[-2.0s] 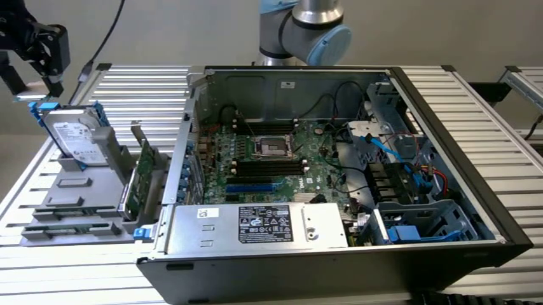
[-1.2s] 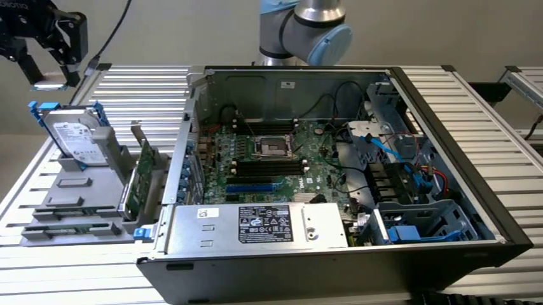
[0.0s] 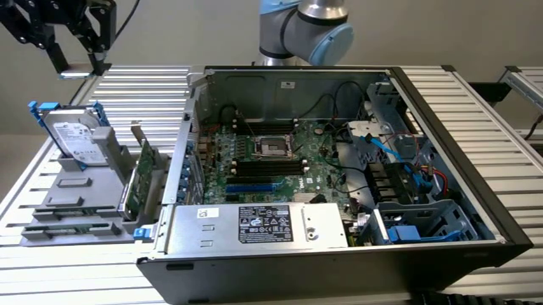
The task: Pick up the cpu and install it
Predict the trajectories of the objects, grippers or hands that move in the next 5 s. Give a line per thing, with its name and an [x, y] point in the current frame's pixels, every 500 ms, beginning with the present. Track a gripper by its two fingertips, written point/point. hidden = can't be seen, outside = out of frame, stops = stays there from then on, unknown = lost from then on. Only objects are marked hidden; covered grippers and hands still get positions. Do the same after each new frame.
silver square CPU: [78, 70] [90, 66] [103, 63] [119, 60] [133, 59] [148, 58] [163, 57] [178, 56] [194, 55] [209, 55] [224, 54]
gripper: [100, 74]/[67, 73] [111, 71]/[79, 69] [124, 68]/[92, 66] [138, 66]/[106, 64] [152, 65]/[120, 63] [166, 63]/[135, 61] [180, 62]/[150, 60] [195, 61]/[165, 59] [210, 61]/[180, 59] [225, 60]/[196, 58] [239, 59]/[210, 57]

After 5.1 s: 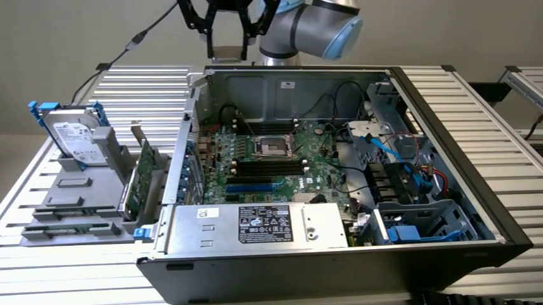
silver square CPU: [227, 53] [242, 53] [256, 53] [267, 53] [274, 53] [276, 56] [277, 59] [277, 63] [278, 67] [278, 71] [278, 75]
gripper: [242, 59]/[213, 57] [256, 58]/[228, 56] [270, 57]/[242, 55] [280, 57]/[253, 55] [285, 57]/[259, 55] [288, 60]/[262, 58] [289, 63]/[264, 61] [289, 66]/[264, 64] [289, 71]/[265, 69] [289, 75]/[265, 73] [289, 79]/[265, 78]

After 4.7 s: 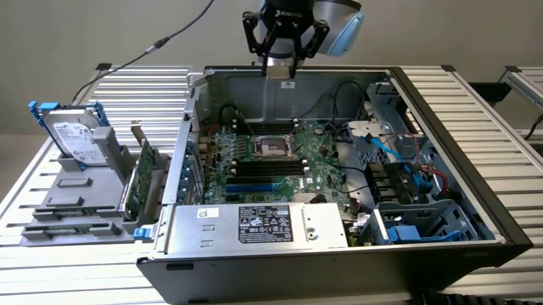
silver square CPU: [278, 73] [278, 77] [278, 81] [278, 84] [277, 86] stops
gripper: [289, 77]/[265, 75] [289, 81]/[265, 79] [289, 85]/[266, 83] [288, 88]/[265, 87] [288, 91]/[265, 90] stops

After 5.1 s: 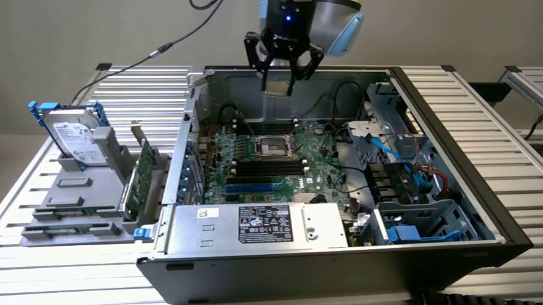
gripper: [287, 94]/[265, 89] [287, 94]/[265, 89] [287, 96]/[266, 89] [287, 97]/[267, 90] [287, 99]/[267, 90] [286, 100]/[268, 91] stops

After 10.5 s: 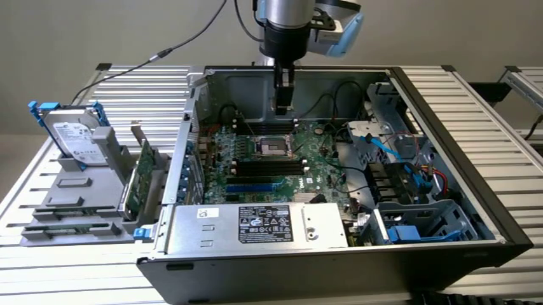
silver square CPU: [281, 105] [278, 109] [276, 114] [273, 118] [273, 120] [273, 122] [273, 124] [273, 127] [273, 131] [273, 134] [273, 136]
gripper: [281, 114]/[280, 99] [279, 118]/[278, 104] [276, 122]/[275, 107] [273, 126]/[273, 111] [273, 127]/[273, 112] [274, 129]/[273, 113] [274, 132]/[274, 116] [274, 135]/[274, 119] [274, 138]/[273, 122] [274, 141]/[273, 125] [273, 144]/[273, 128]

